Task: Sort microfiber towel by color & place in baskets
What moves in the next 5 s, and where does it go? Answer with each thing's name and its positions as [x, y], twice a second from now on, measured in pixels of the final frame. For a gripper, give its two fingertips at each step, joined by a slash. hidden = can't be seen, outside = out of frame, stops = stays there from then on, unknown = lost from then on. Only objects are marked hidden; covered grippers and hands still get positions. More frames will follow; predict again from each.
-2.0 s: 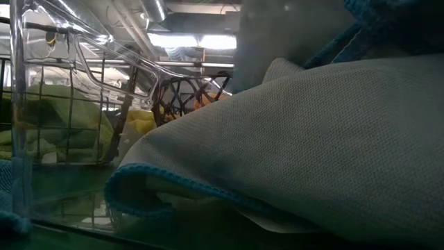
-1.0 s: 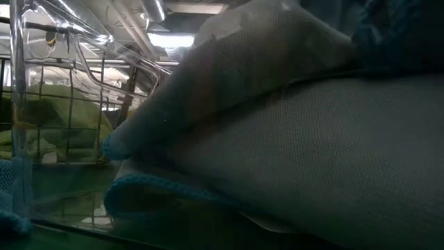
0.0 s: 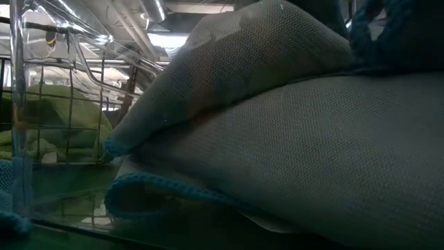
grey towel with blue trim: [260, 73] [260, 73] [260, 73] [260, 73] [260, 73] [260, 73] [260, 73] [260, 73] [257, 78] [253, 88] [253, 92]
blue microfiber towel: hidden hidden hidden hidden hidden hidden hidden hidden [150, 33] [124, 78] [112, 92]

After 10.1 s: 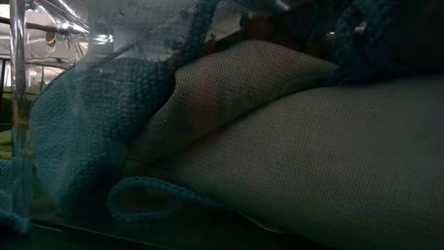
blue microfiber towel: [114, 92] [110, 93] [104, 96] [103, 97] [103, 97] [103, 97] [103, 97] [103, 97] [103, 97] [104, 96] [106, 95]
pale green towel: hidden hidden hidden [48, 42] [38, 68] [38, 81] [38, 86] stops
left gripper: outside outside outside outside outside [55, 62]/[68, 62] [50, 47]/[83, 47] outside outside outside outside

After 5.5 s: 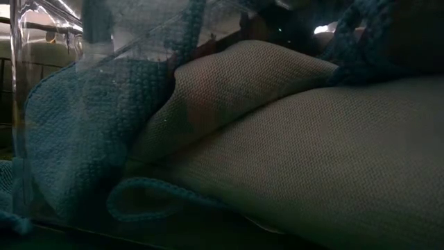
black wire basket: [62, 97] [63, 100] [62, 101] [58, 99] [54, 99] [53, 99] stops

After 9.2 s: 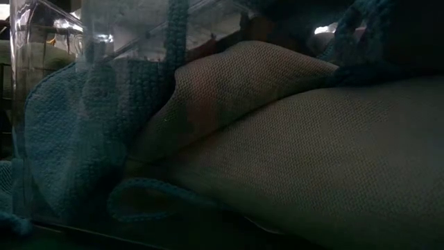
blue microfiber towel: [105, 96] [107, 95] [108, 94] [110, 93] [112, 92] [114, 91] stops
blue mesh-backed towel: [8, 200] [8, 200] [8, 200] [8, 200] [8, 200] [8, 200] [8, 200] [8, 200] [8, 201] [8, 174] [6, 89]

